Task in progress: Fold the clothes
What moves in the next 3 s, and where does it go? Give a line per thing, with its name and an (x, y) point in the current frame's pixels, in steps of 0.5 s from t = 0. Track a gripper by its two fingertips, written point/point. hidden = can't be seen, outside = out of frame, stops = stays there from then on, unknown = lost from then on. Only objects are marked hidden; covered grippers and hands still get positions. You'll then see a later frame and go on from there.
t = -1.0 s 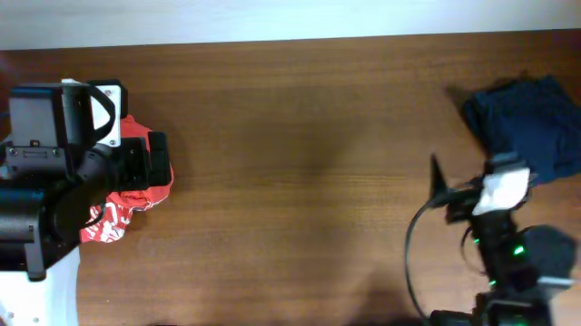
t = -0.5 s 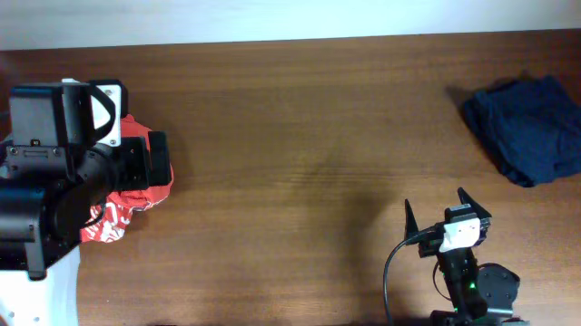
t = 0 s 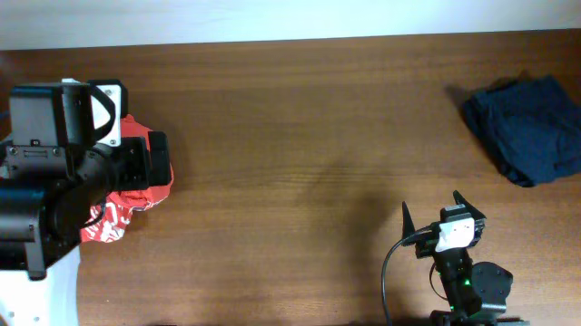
robot's left gripper: (99, 152)/(164, 148) (99, 152)/(164, 148) (90, 96)/(157, 90) (120, 177)/(176, 171) (137, 210)/(186, 203) stops

